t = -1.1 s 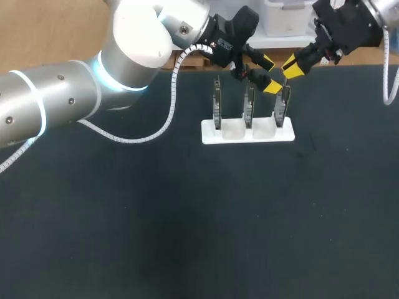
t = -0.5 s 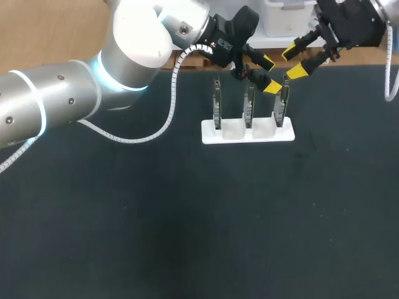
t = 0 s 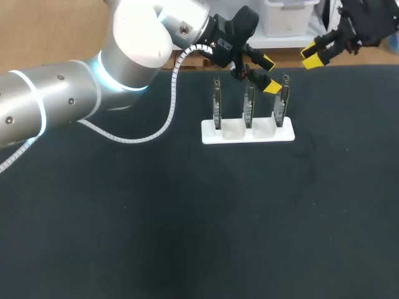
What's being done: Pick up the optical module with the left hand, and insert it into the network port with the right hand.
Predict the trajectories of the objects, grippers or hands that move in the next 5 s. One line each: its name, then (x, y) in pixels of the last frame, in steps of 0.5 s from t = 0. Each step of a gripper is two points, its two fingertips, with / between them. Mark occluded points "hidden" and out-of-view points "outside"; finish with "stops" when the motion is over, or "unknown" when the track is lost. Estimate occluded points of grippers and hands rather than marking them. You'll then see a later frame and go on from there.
robot's right gripper: (305, 64)/(304, 56) (304, 61)/(304, 61) (290, 65)/(290, 65) (286, 68)/(286, 68) (286, 71)/(286, 71) (283, 71)/(283, 71) (283, 73)/(282, 73) (283, 75)/(283, 75) (282, 76)/(282, 76) (281, 78)/(281, 78) (279, 69)/(279, 69)

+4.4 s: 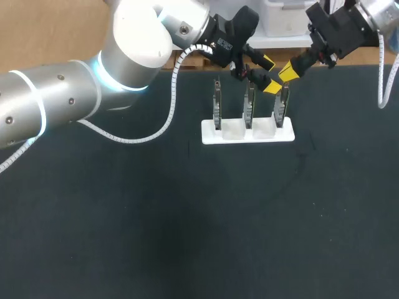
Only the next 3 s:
robot's left gripper: (272, 68)/(277, 89) (272, 68)/(277, 89) (272, 66)/(277, 88) (259, 47)/(267, 72) (241, 51)/(253, 80) stops
robot's right gripper: (282, 78)/(281, 77) (279, 74)/(279, 74) (288, 55)/(288, 55) (303, 42)/(303, 41) (305, 44)/(304, 37) (306, 55)/(304, 28) (306, 55)/(304, 27)

